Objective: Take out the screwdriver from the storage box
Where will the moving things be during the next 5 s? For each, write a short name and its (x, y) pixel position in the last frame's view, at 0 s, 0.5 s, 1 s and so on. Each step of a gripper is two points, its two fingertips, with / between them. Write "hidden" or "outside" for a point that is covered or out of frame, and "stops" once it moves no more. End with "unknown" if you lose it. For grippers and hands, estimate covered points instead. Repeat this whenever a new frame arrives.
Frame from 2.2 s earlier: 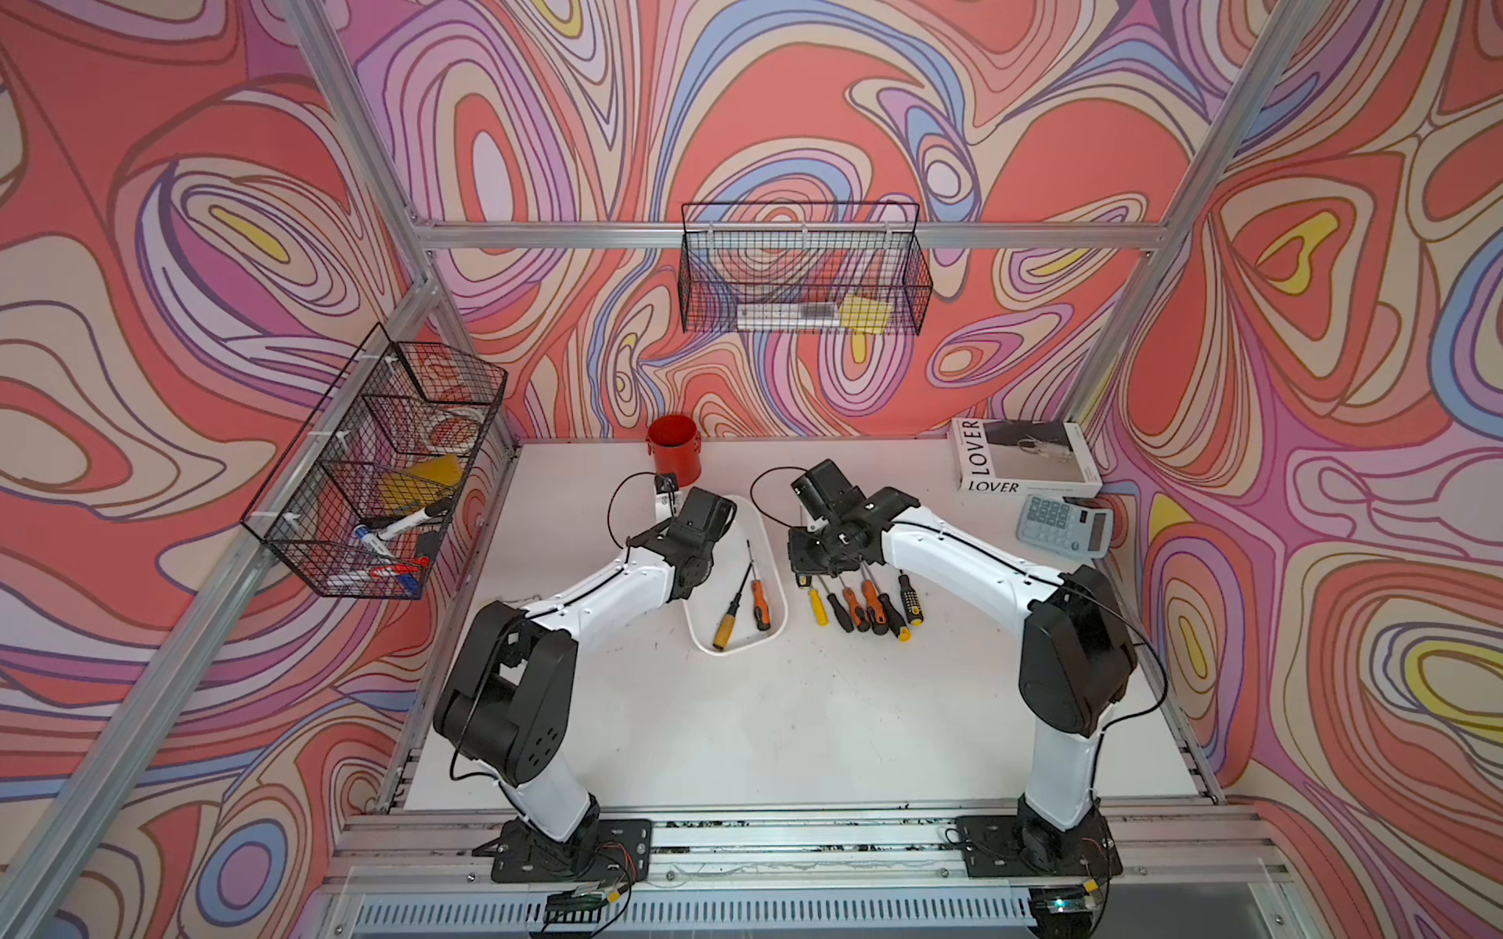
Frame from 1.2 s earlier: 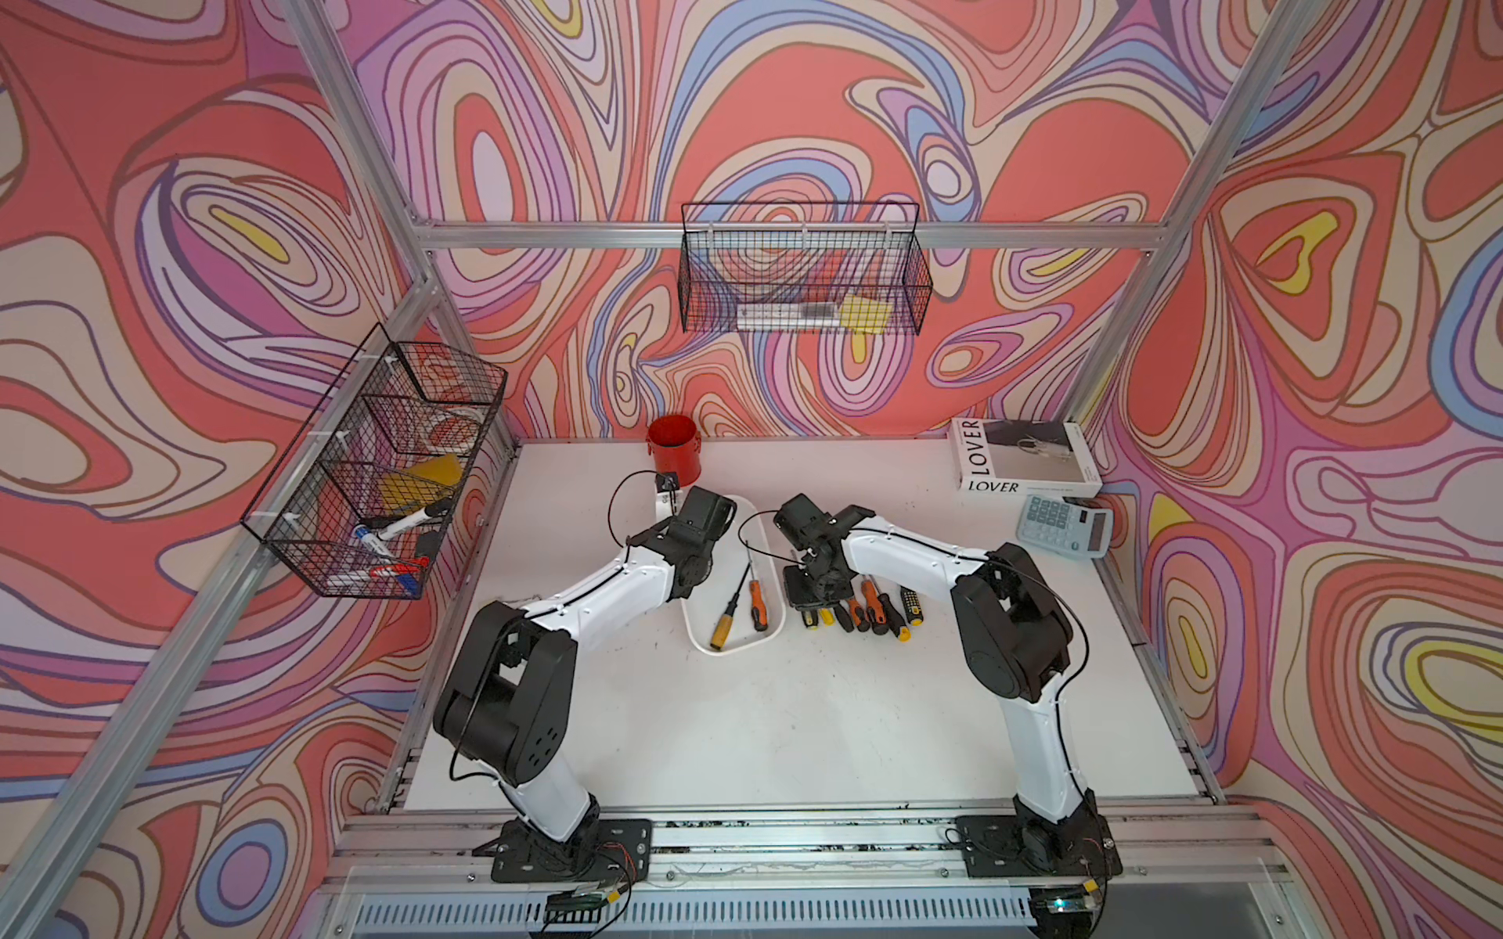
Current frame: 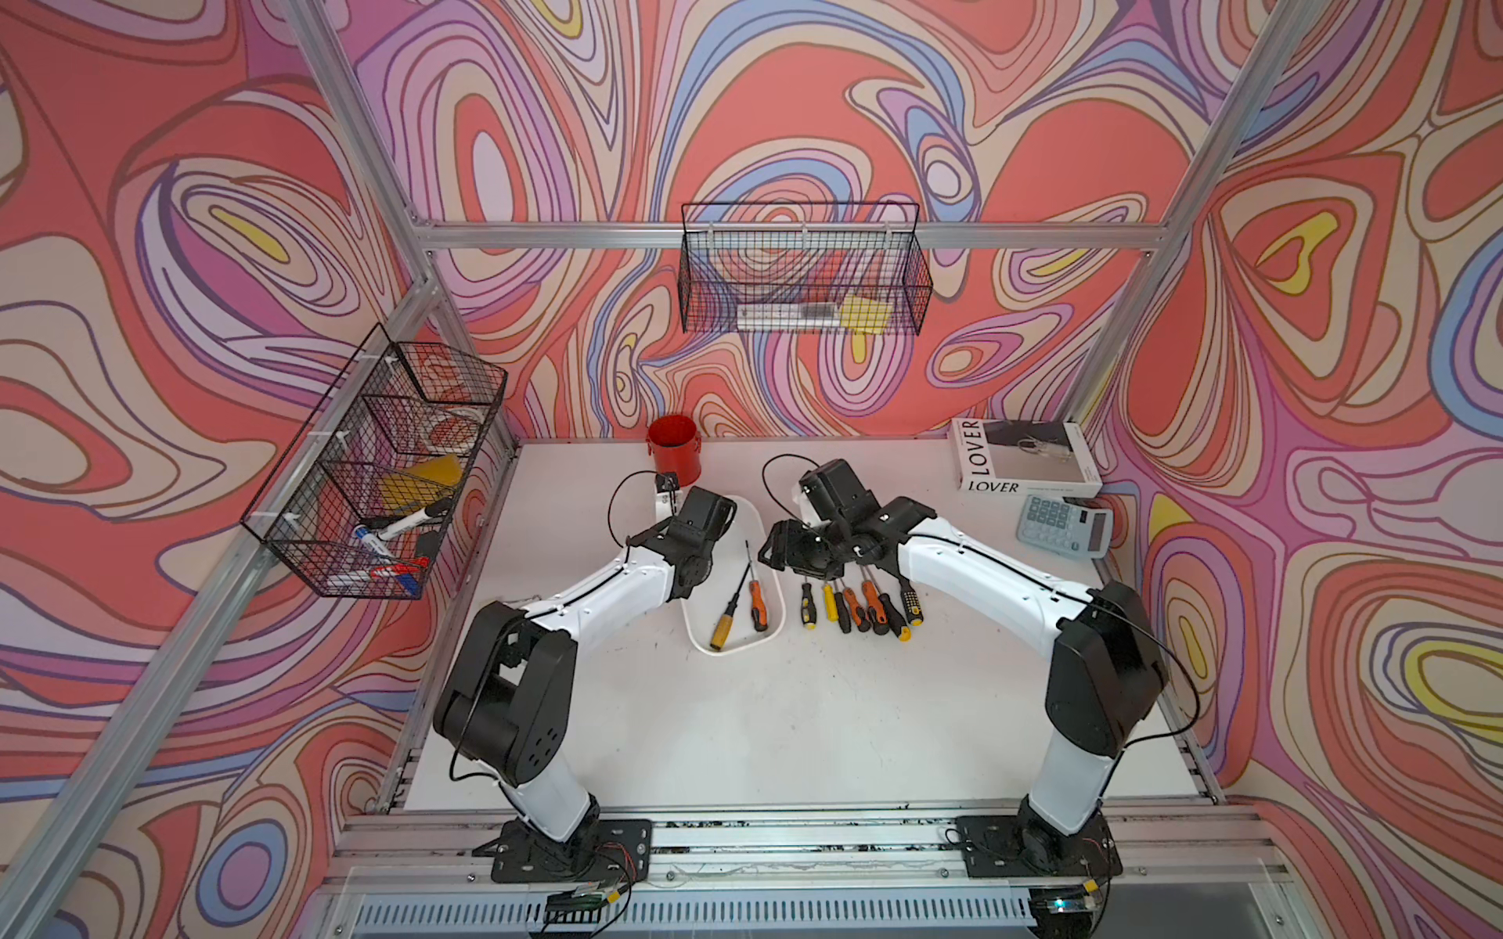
yellow-handled screwdriver: (733, 608) (733, 608) (733, 607) (733, 606) (734, 604) (742, 593) (754, 573) hidden (821, 573) (821, 582) (820, 587)
robot's right gripper: (759, 557)/(789, 564) (723, 595)/(744, 605) (718, 619)/(739, 631) (715, 623)/(732, 631) (721, 621)/(733, 626) (729, 618)/(739, 622) (744, 582)/(755, 585) (800, 560)/(812, 562) (813, 593)/(825, 592) (816, 601)/(828, 600) (810, 599)/(838, 596)

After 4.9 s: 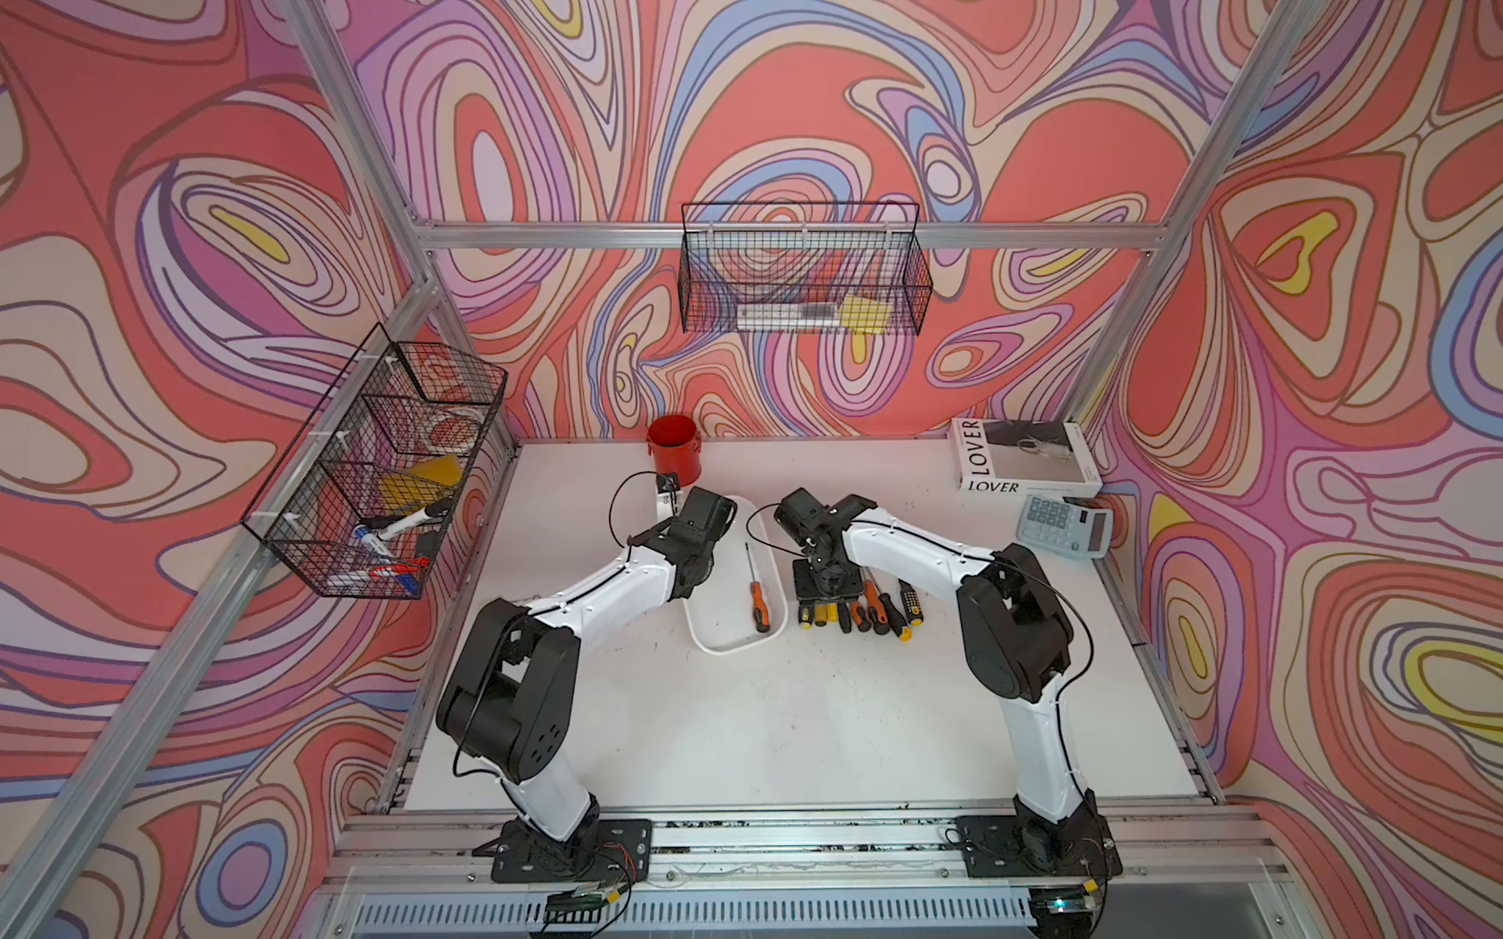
robot's right gripper: (809, 601)/(836, 598) (795, 551)/(828, 552) (747, 584)/(781, 581) (737, 602)/(770, 600) (738, 608)/(773, 605) (724, 622)/(757, 623) (740, 618)/(756, 620) (741, 617)/(755, 618) (752, 605)/(766, 605) (768, 571)/(783, 572) (834, 553)/(849, 554)

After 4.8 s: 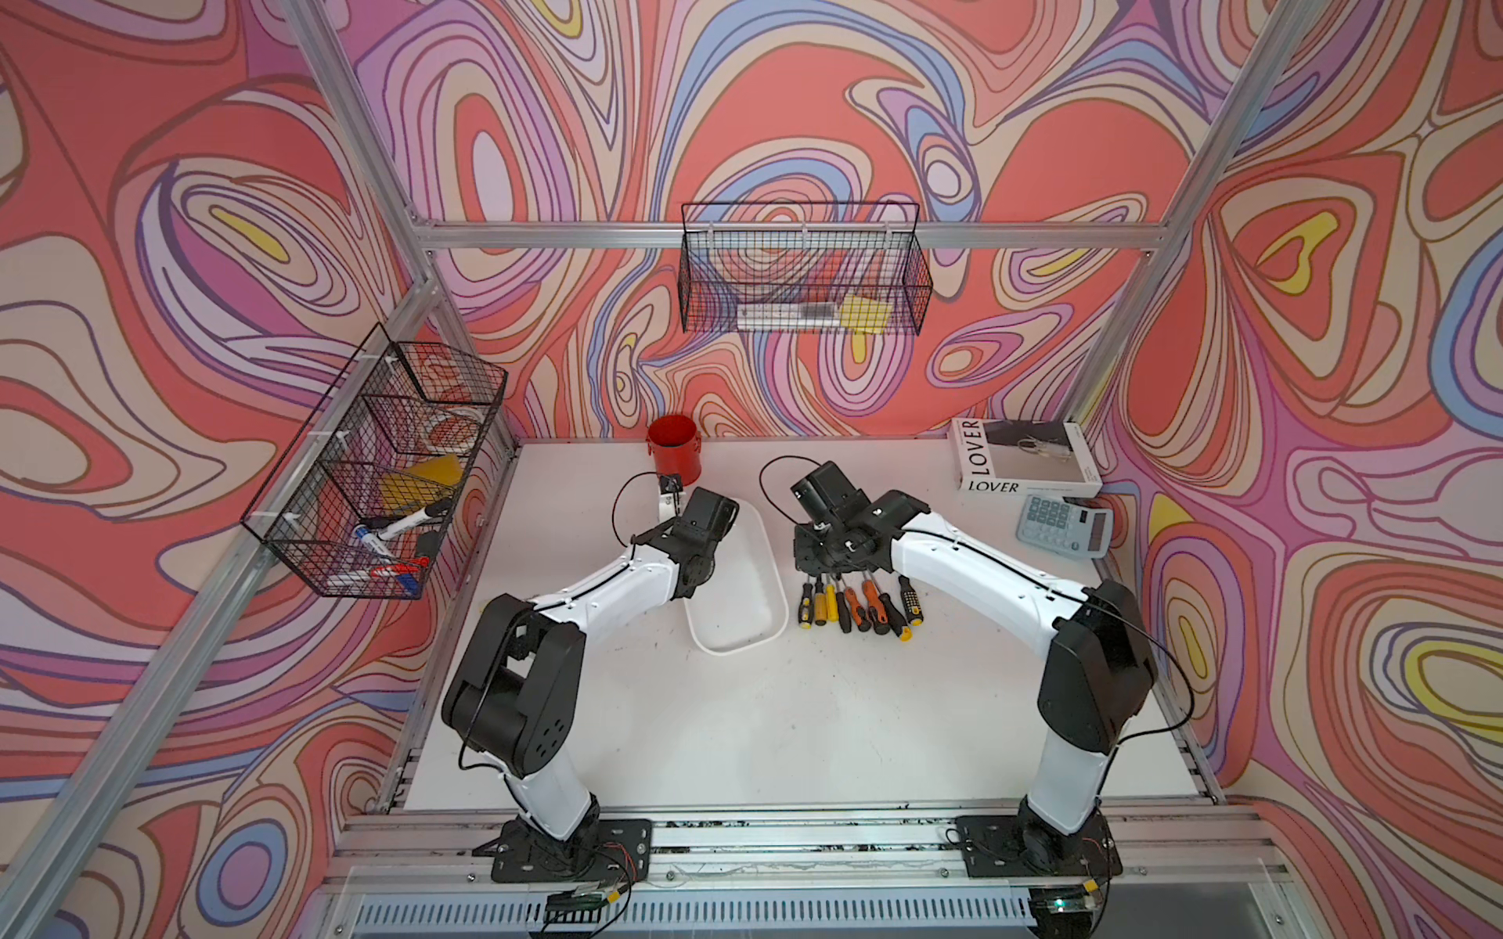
orange and black screwdriver: hidden (914, 542) (931, 575) stops
robot's left gripper: (671, 541)/(674, 541) (671, 542)/(674, 542) (674, 543)/(677, 543) (679, 549)/(682, 548) (682, 557)/(685, 556) (685, 555)/(688, 555) (686, 556)/(697, 555) (660, 568)/(711, 565) (620, 499)/(682, 488) (547, 564)/(610, 552) (552, 580)/(611, 570)
robot's right gripper: (805, 554)/(820, 555) (906, 559)/(921, 560) (935, 596)/(950, 595) (921, 601)/(935, 601) (910, 604)/(944, 608) (915, 564)/(968, 572) (908, 546)/(967, 554) (906, 545)/(965, 554) (901, 533)/(959, 537) (913, 534)/(971, 523) (944, 542)/(1002, 540)

